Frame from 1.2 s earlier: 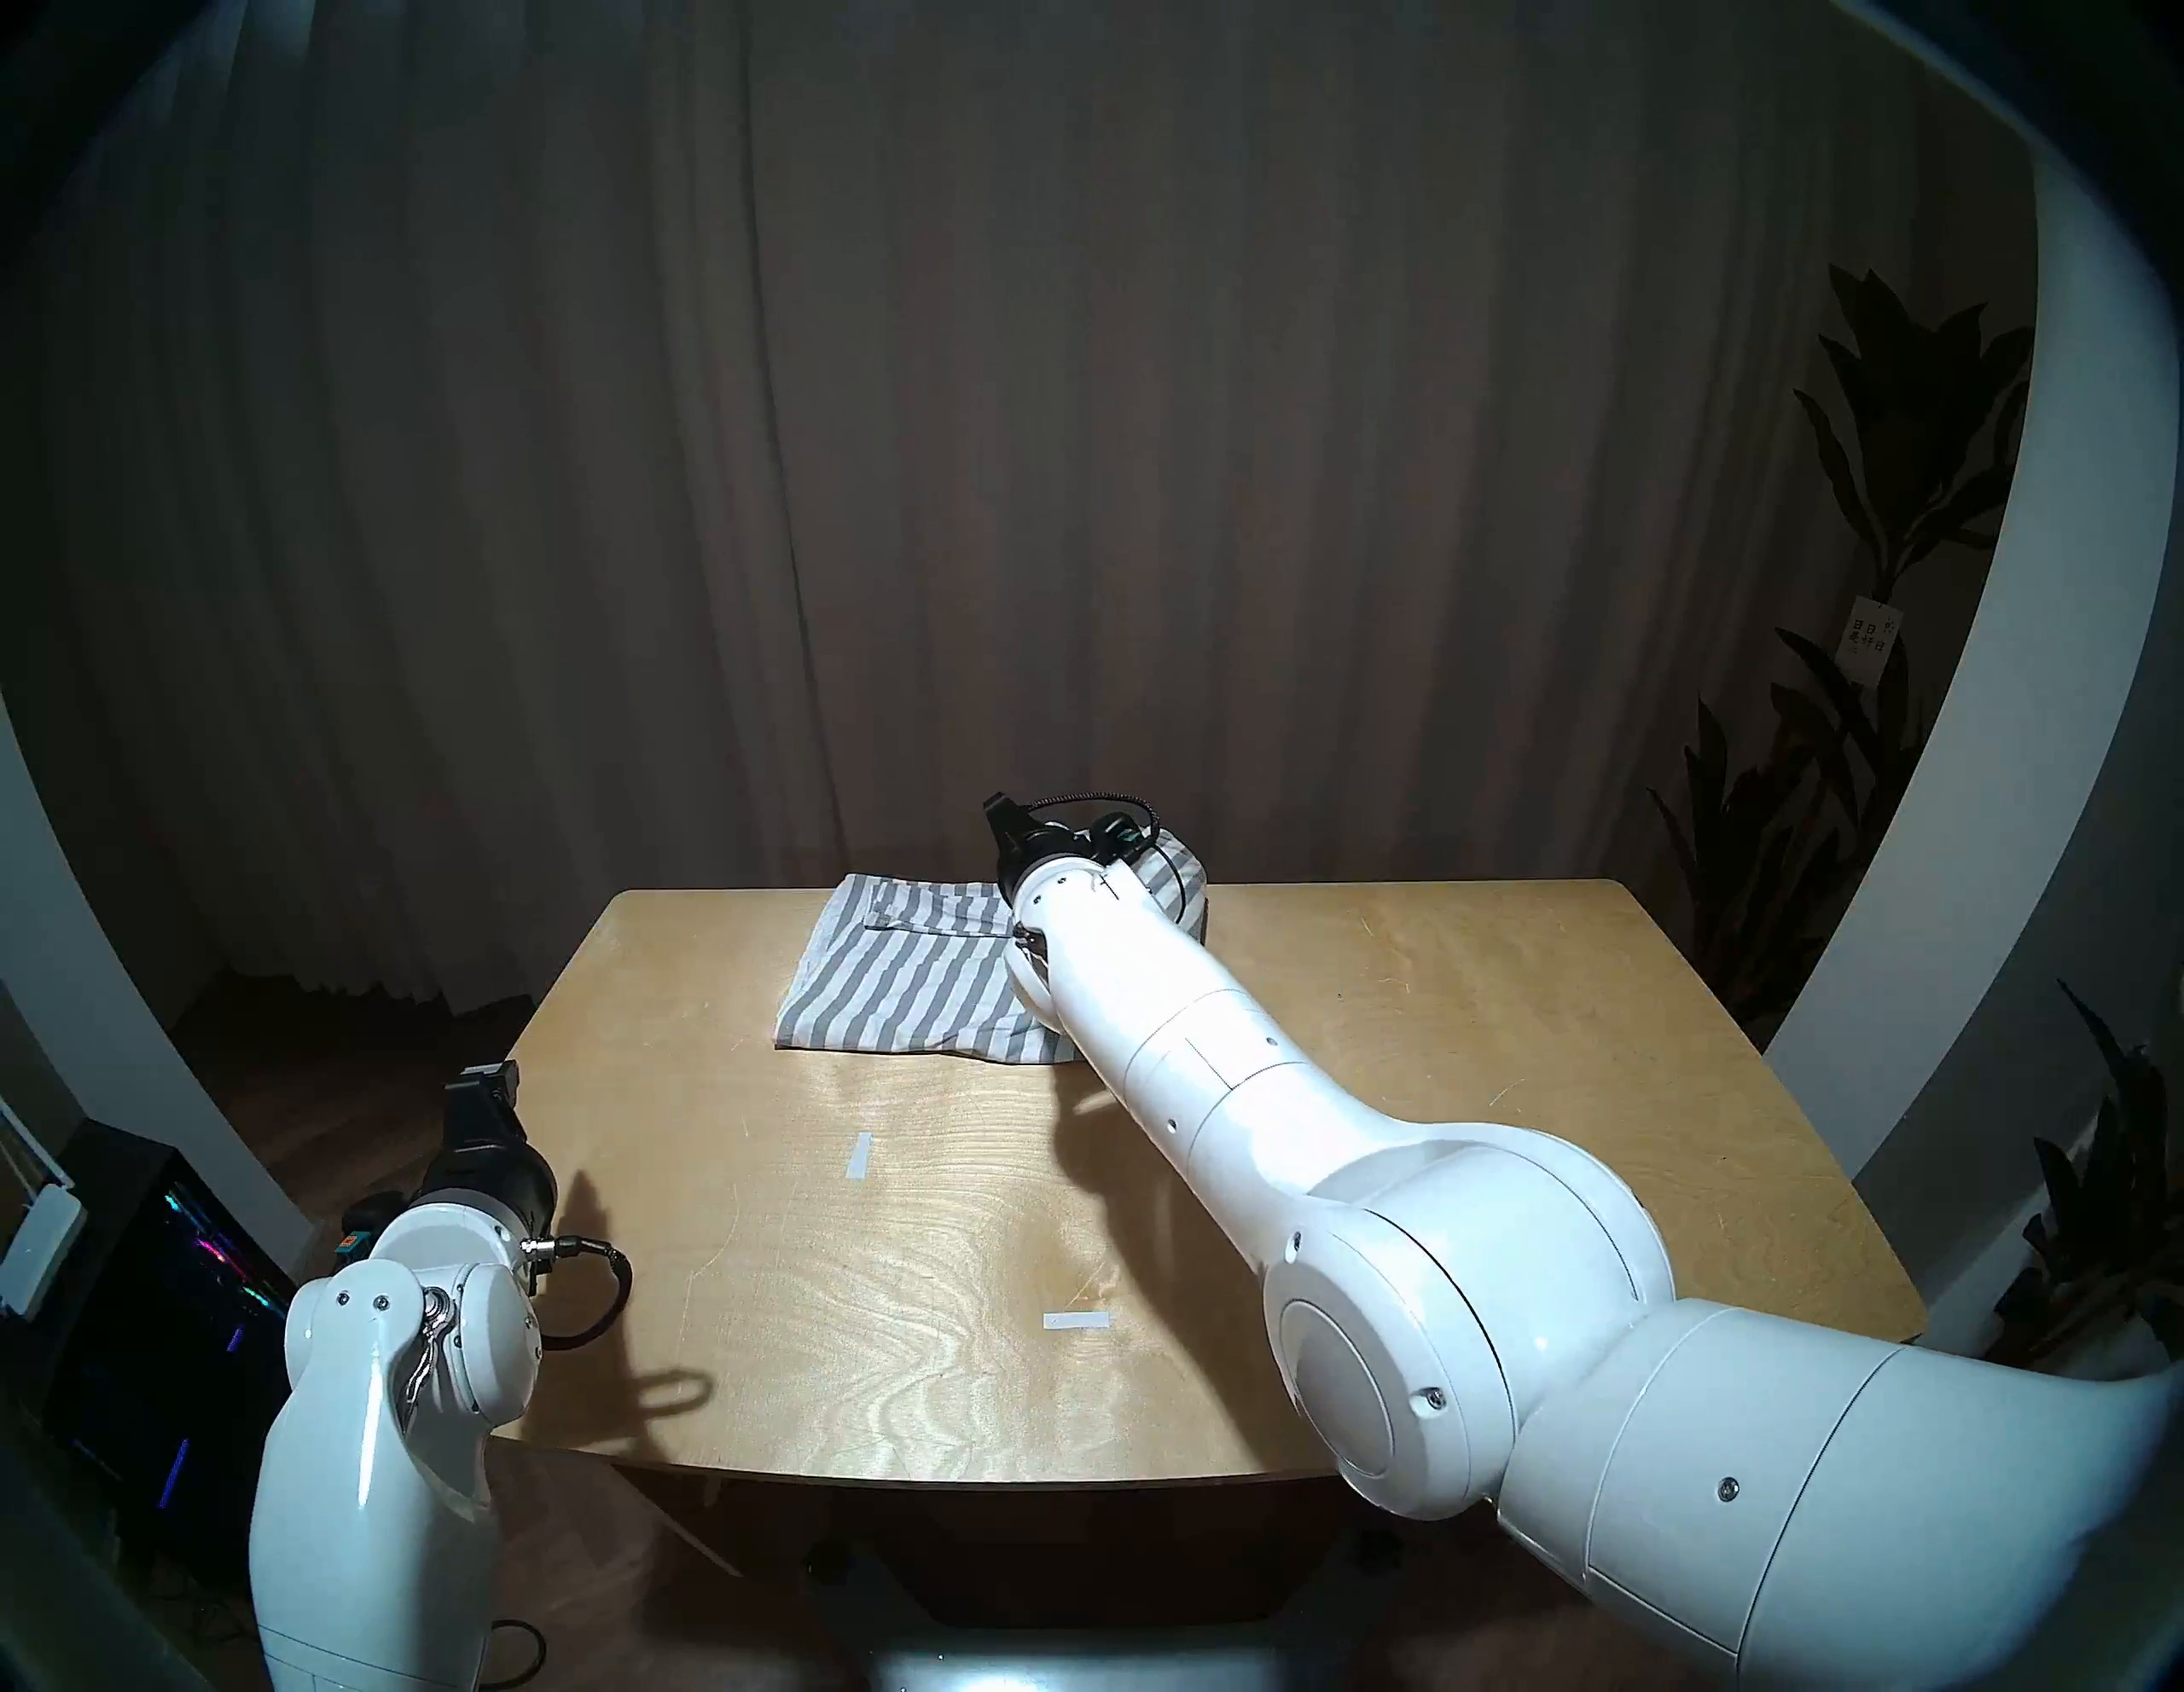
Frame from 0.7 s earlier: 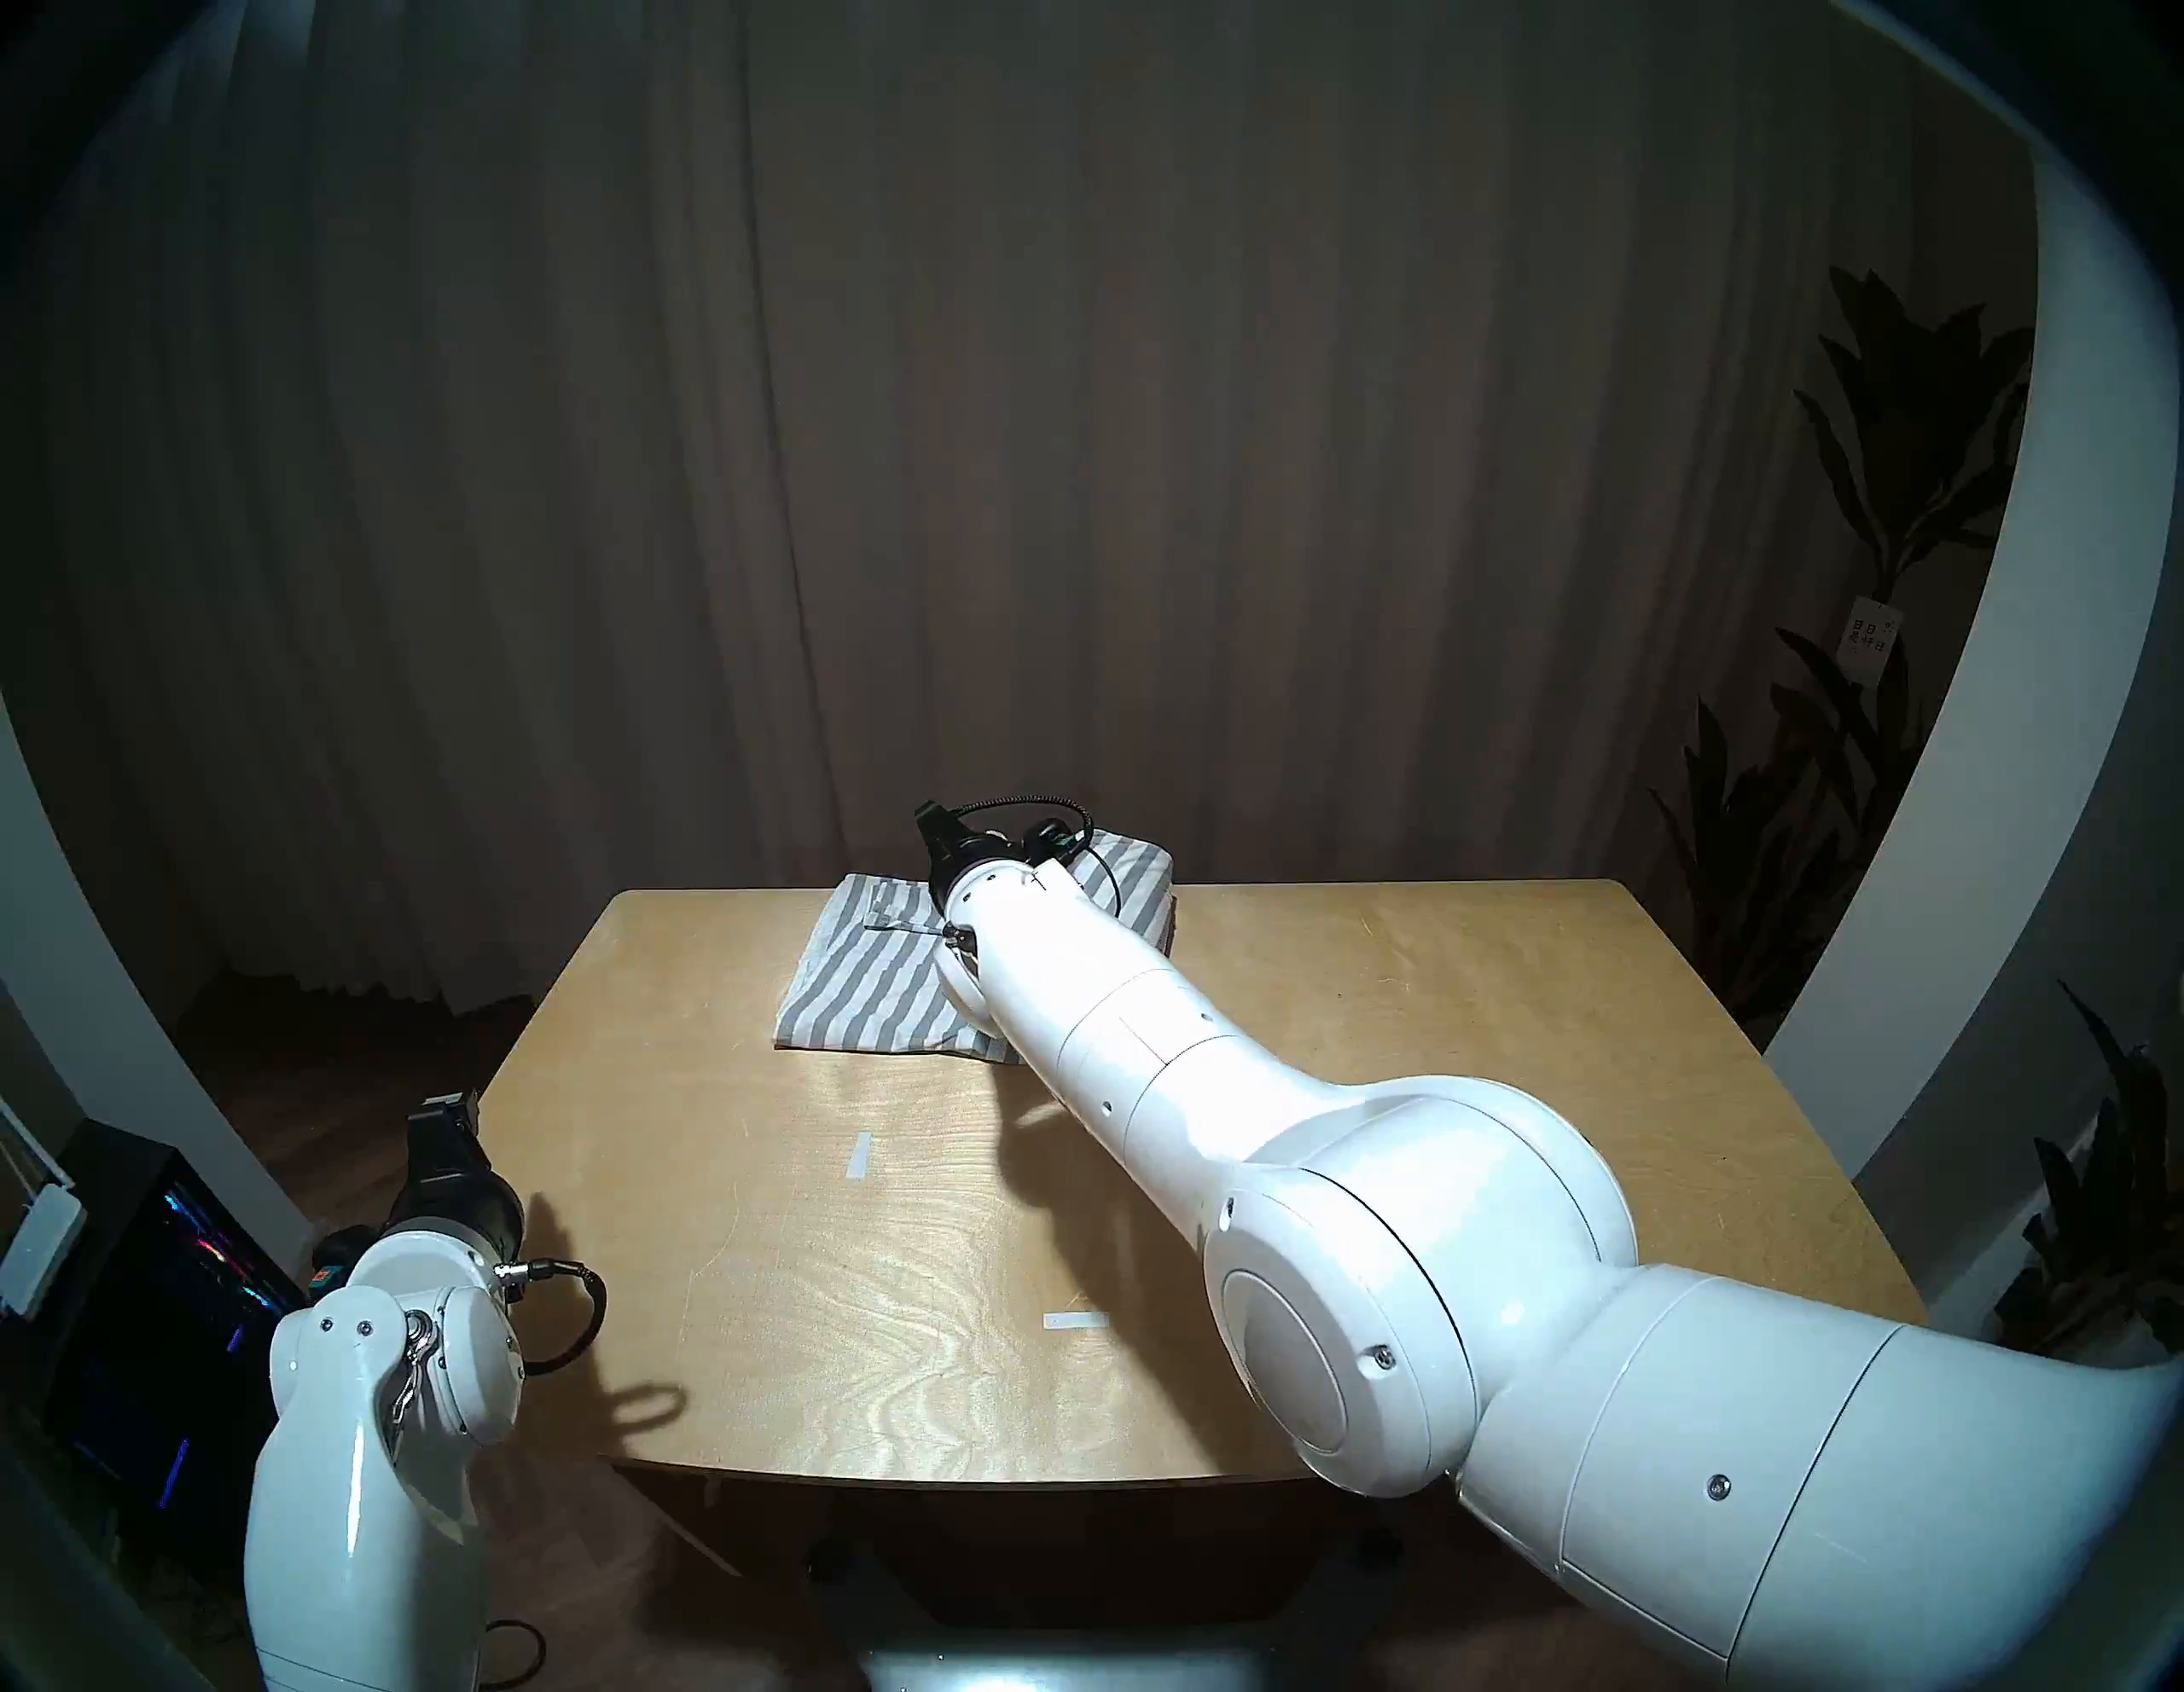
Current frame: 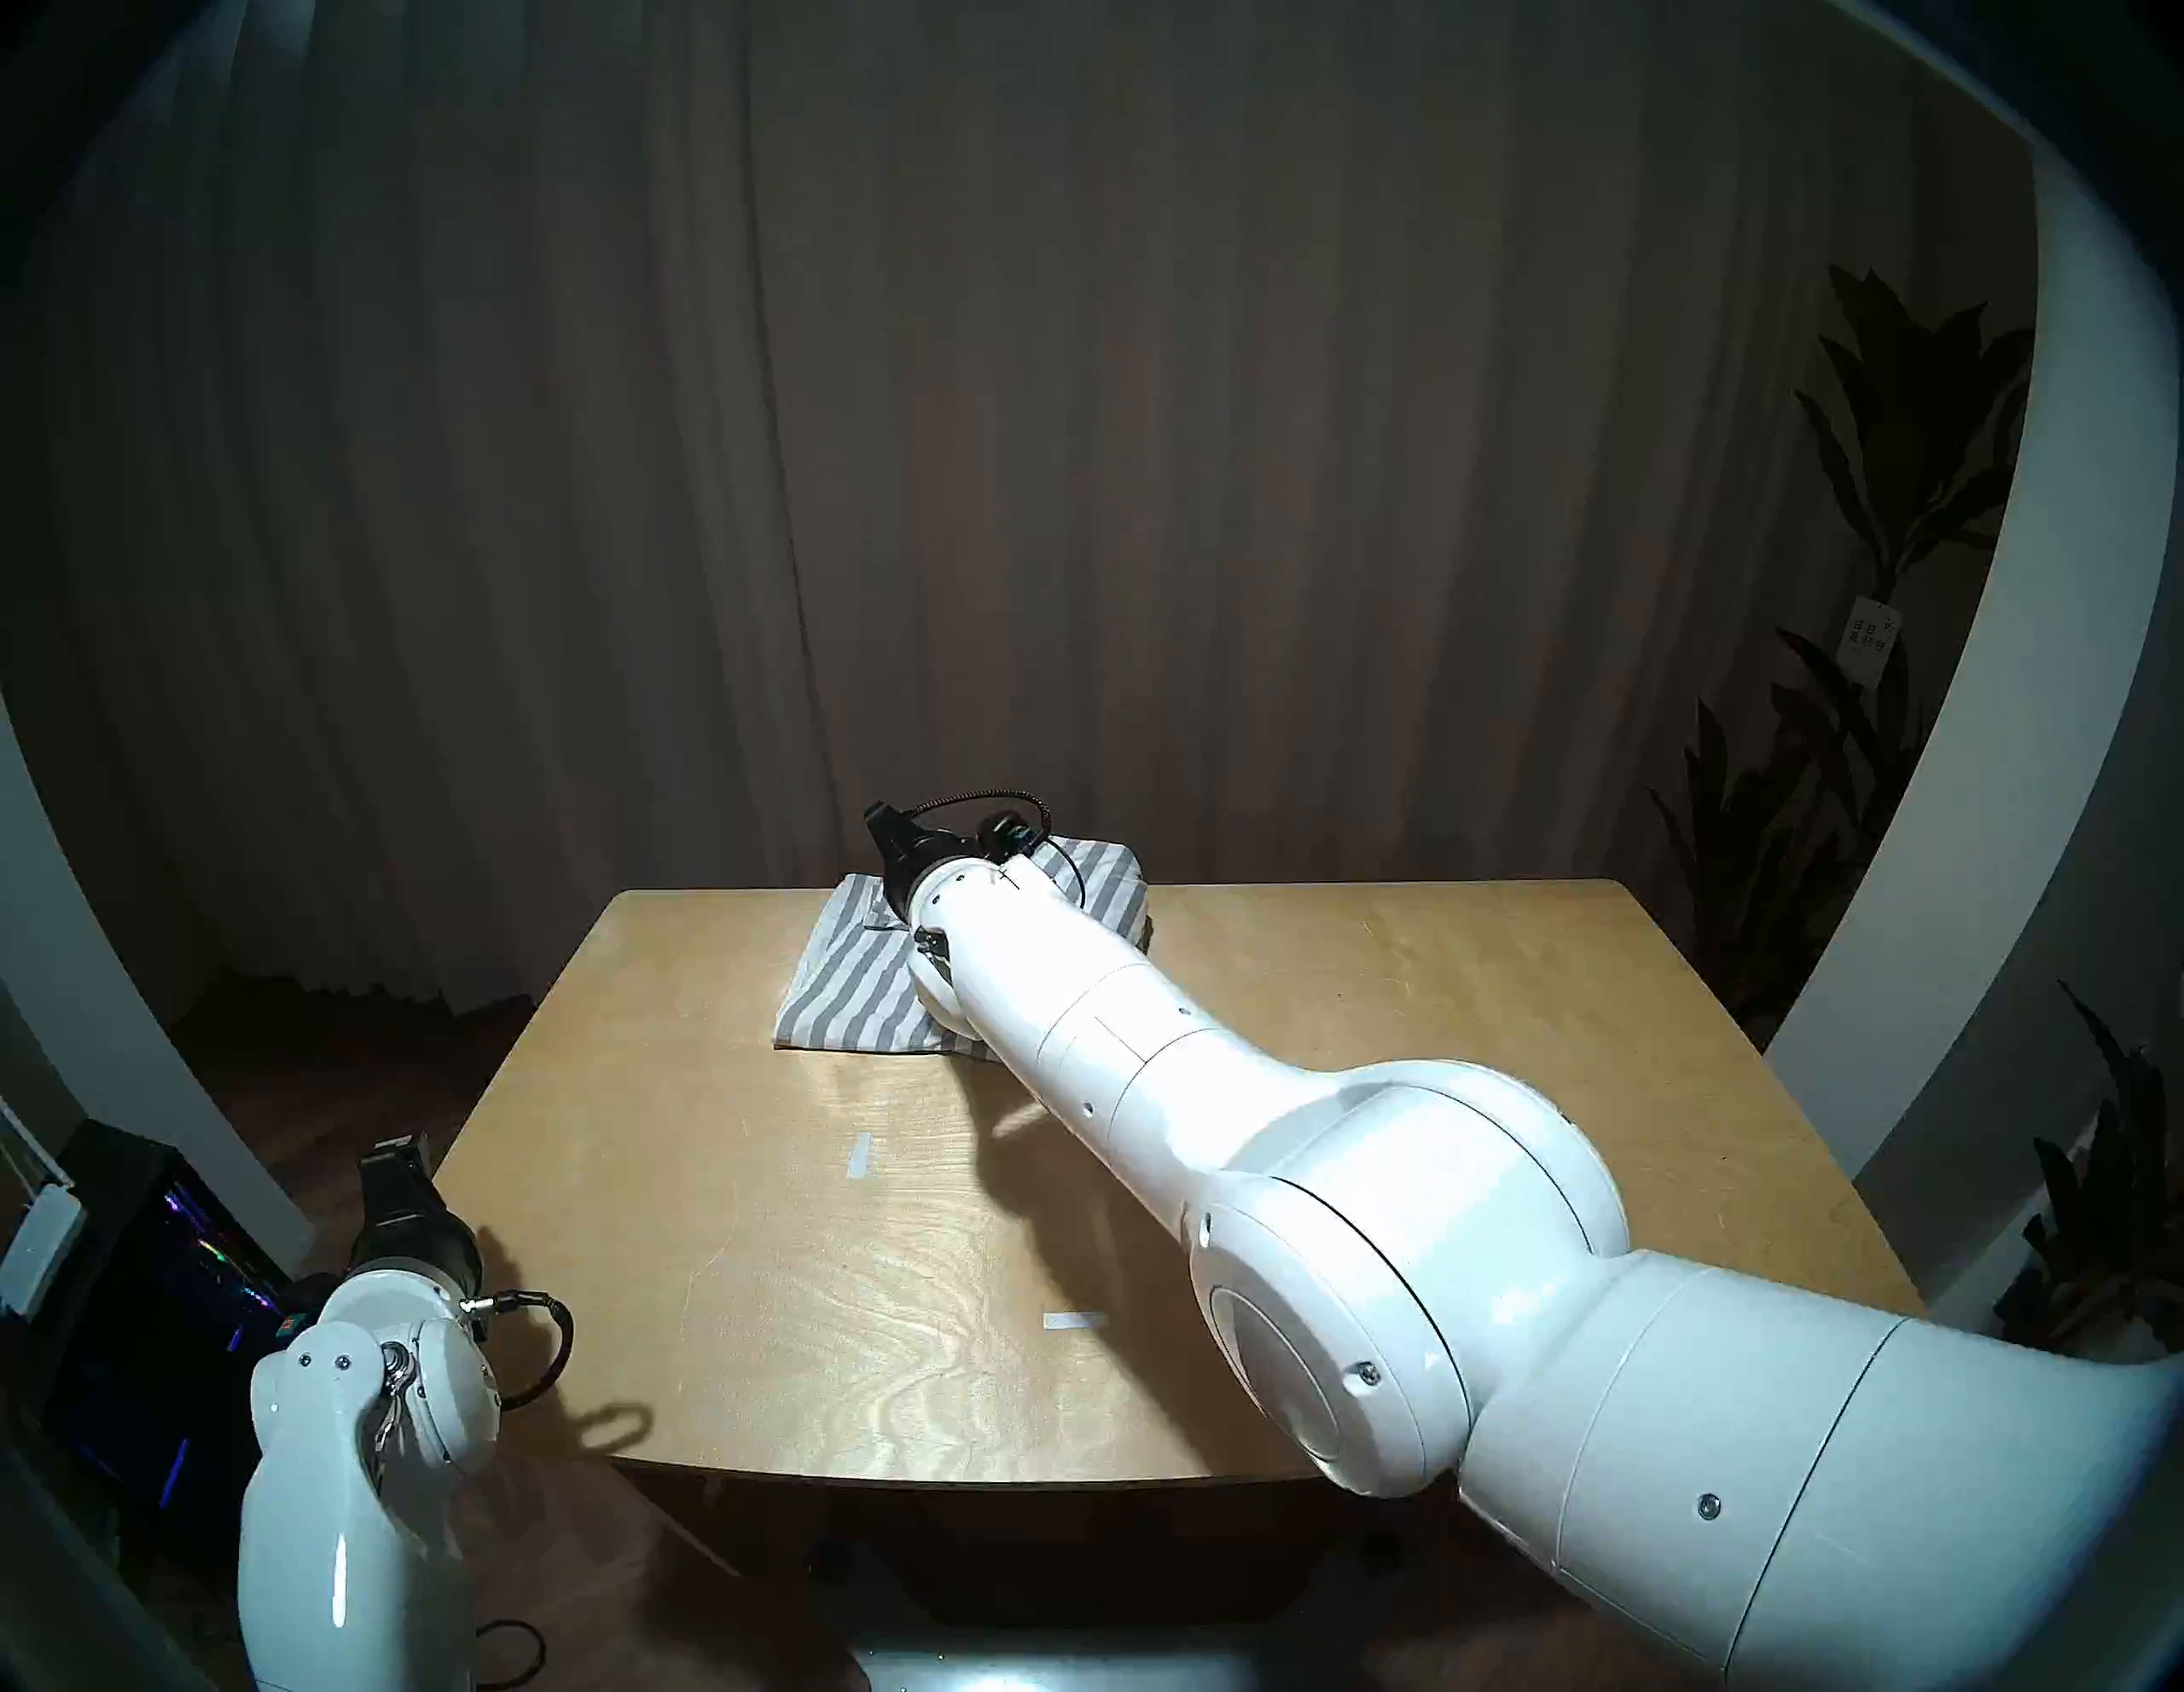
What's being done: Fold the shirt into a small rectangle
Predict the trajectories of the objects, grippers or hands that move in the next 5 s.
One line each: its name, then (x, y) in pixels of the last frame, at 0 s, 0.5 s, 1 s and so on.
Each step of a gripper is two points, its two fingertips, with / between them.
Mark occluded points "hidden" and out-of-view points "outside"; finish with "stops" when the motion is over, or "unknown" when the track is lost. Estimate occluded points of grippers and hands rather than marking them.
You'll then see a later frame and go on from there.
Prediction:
robot's left gripper: (452, 1252)/(420, 1151) (433, 1283)/(397, 1183) (426, 1289)/(388, 1190) (423, 1284)/(384, 1184) (445, 1248)/(408, 1149) (470, 1231)/(438, 1131) (491, 1216)/(462, 1116) (536, 1147)/(515, 1048) (673, 1036)/(669, 941) (712, 933)/(745, 851) (763, 925)/(828, 865)
robot's right gripper: (897, 846)/(895, 844) (862, 879)/(860, 877) (863, 924)/(842, 905) (881, 941)/(822, 883) (895, 891)/(840, 828) (987, 901)/(938, 839) (1058, 877)/(1012, 815) (1117, 881)/(1073, 821) (1209, 851)/(1176, 788) (1256, 790)/(1208, 742) (1260, 796)/(1200, 765)

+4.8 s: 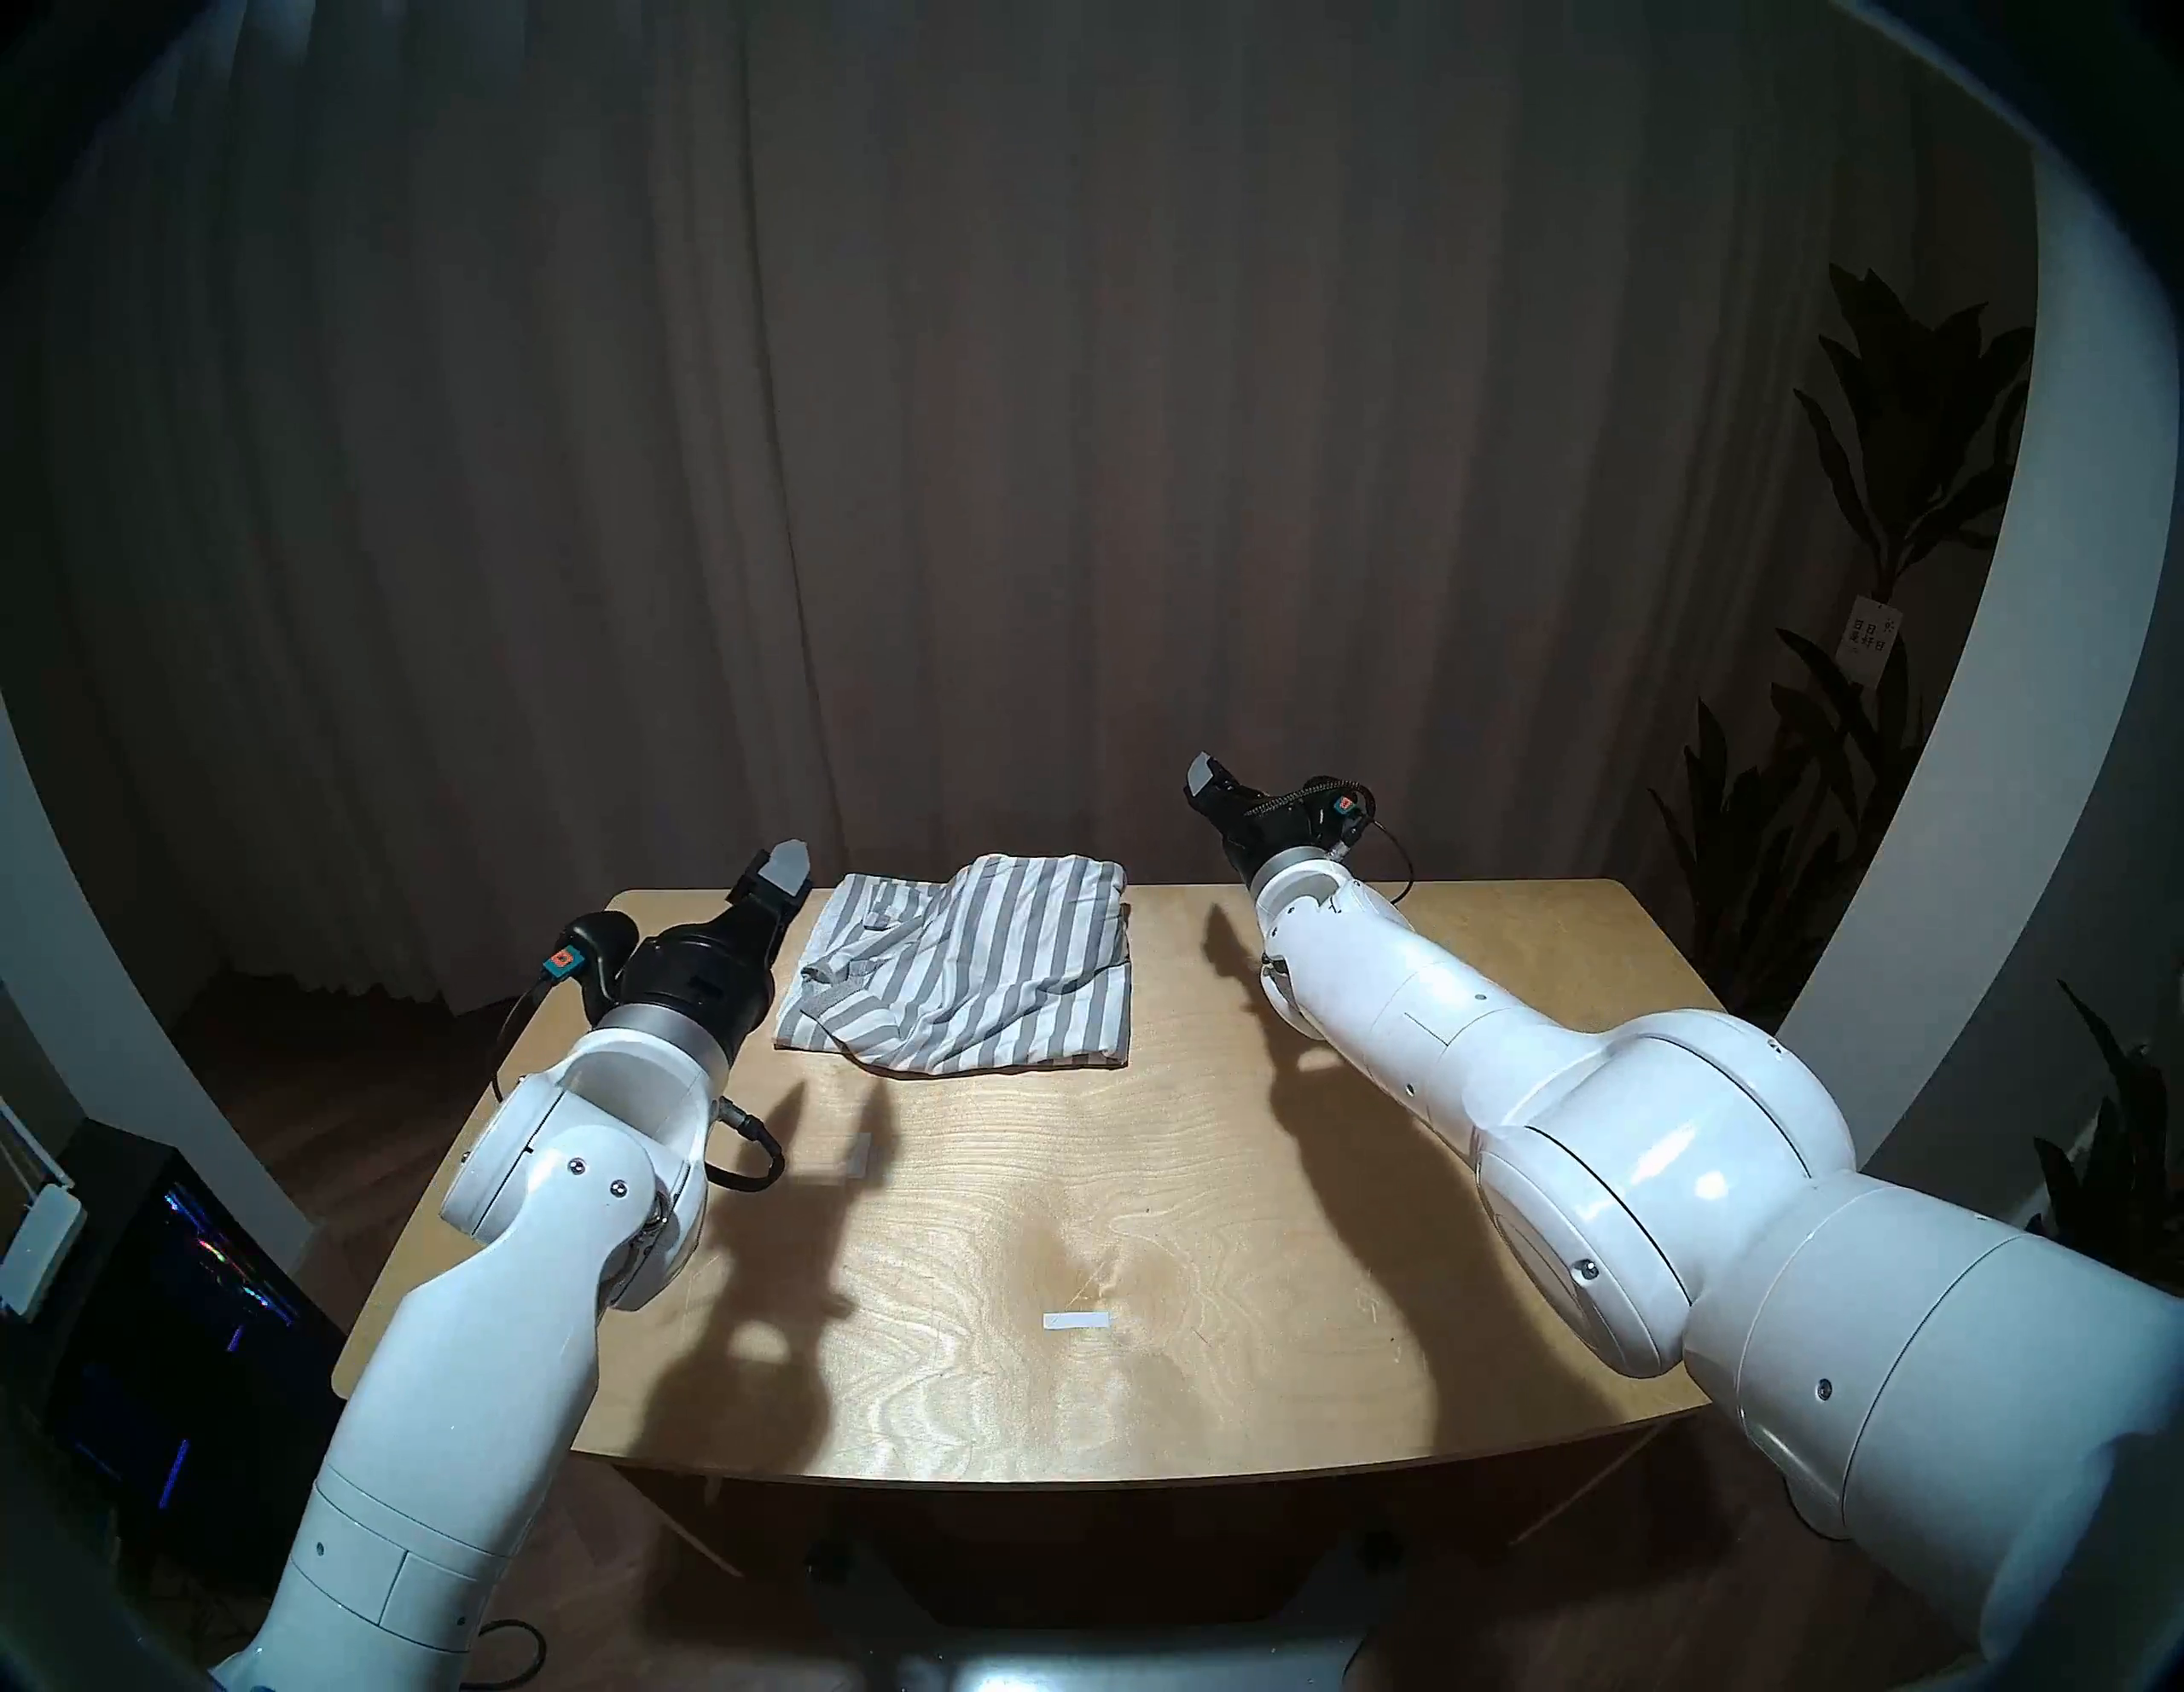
robot's left gripper: (746, 922)/(800, 852) (776, 924)/(853, 877) (776, 911)/(866, 887) (768, 880)/(865, 876) (762, 858)/(862, 872) (760, 834)/(861, 860) (772, 805)/(874, 837) (759, 814)/(859, 843) (760, 808)/(856, 842) (718, 797)/(813, 824) (719, 806)/(810, 827)
robot's right gripper: (1257, 789)/(1200, 752) (1282, 800)/(1219, 776) (1325, 779)/(1257, 766) (1327, 751)/(1257, 749) (1305, 738)/(1233, 746) (1328, 754)/(1255, 764) (1380, 791)/(1305, 796) (1396, 805)/(1321, 804) stops

